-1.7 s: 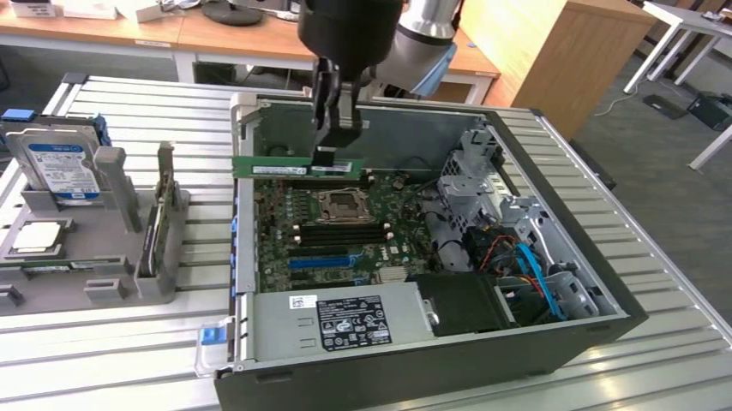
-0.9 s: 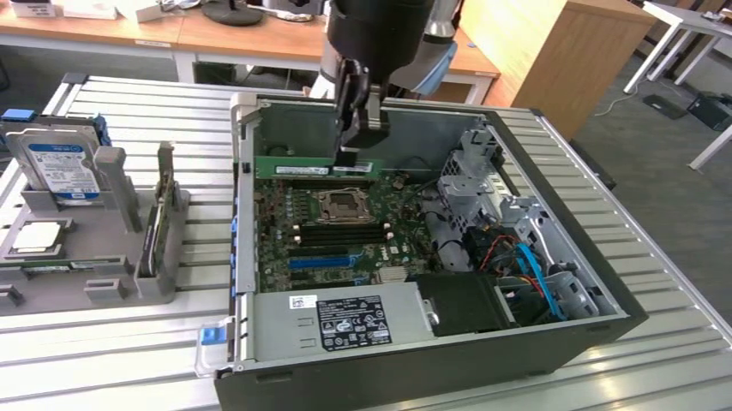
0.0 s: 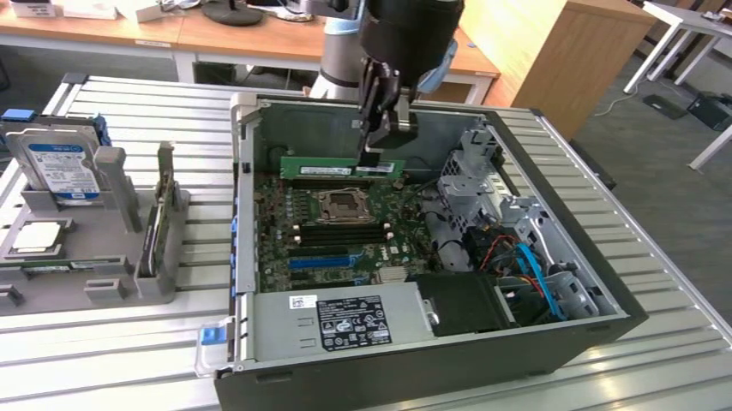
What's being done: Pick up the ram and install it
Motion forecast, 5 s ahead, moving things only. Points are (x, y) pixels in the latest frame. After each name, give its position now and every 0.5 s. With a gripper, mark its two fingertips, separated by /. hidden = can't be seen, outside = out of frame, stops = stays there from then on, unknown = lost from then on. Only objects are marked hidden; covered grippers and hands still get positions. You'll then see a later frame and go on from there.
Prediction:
green RAM stick: (342, 168) (353, 168) (361, 168) (364, 167) (368, 167) (372, 167) (370, 162) (368, 157) (366, 153) (365, 149) (363, 144)
black robot gripper: (368, 167)/(368, 161) (379, 167)/(378, 161) (387, 167)/(386, 161) (390, 166)/(389, 161) (394, 166)/(392, 160) (397, 166)/(396, 160) (395, 161)/(394, 155) (393, 156)/(391, 151) (390, 151)/(389, 146) (389, 147)/(388, 142) (387, 143)/(386, 138)

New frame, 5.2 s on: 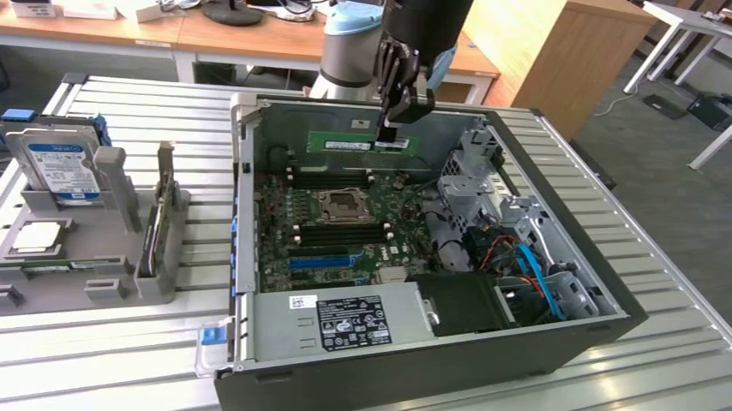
green RAM stick: (363, 143) (363, 143) (361, 145) (361, 151) (360, 155) (359, 158) (362, 158) stops
black robot gripper: (387, 142)/(385, 137) (387, 142)/(385, 137) (385, 144)/(384, 139) (384, 150)/(383, 145) (383, 154)/(382, 149) (382, 156)/(381, 152) (385, 156)/(383, 152) stops

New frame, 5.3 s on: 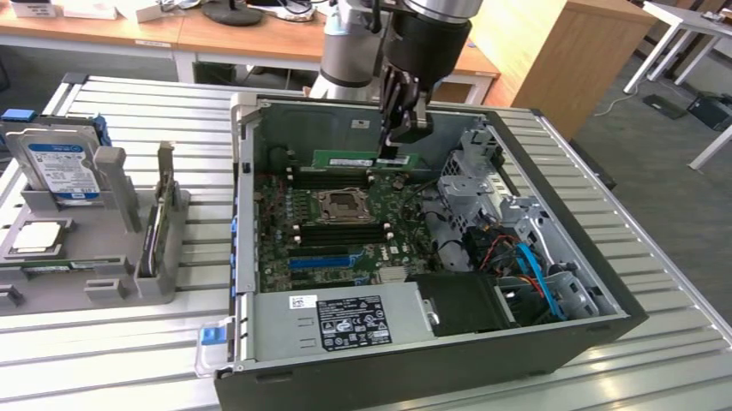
green RAM stick: (366, 160) (364, 164) (363, 168) (361, 172) (361, 176) (360, 179) (359, 182) (359, 184) (359, 187) stops
black robot gripper: (389, 159)/(388, 154) (387, 163)/(386, 158) (386, 167)/(385, 162) (384, 171)/(383, 167) (383, 174)/(382, 170) (382, 178)/(381, 173) (381, 181)/(380, 176) (381, 183)/(379, 179) (379, 186)/(378, 182) stops

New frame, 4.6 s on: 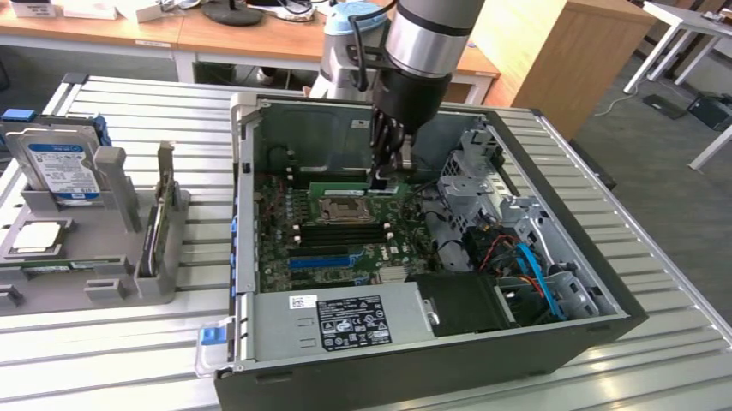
green RAM stick: (358, 191) (357, 193) (357, 196) (356, 199) (355, 201) stops
black robot gripper: (379, 190)/(377, 185) (378, 192)/(376, 188) (377, 195)/(375, 190) (376, 198)/(374, 193) (375, 200)/(374, 195) (374, 202)/(373, 198) stops

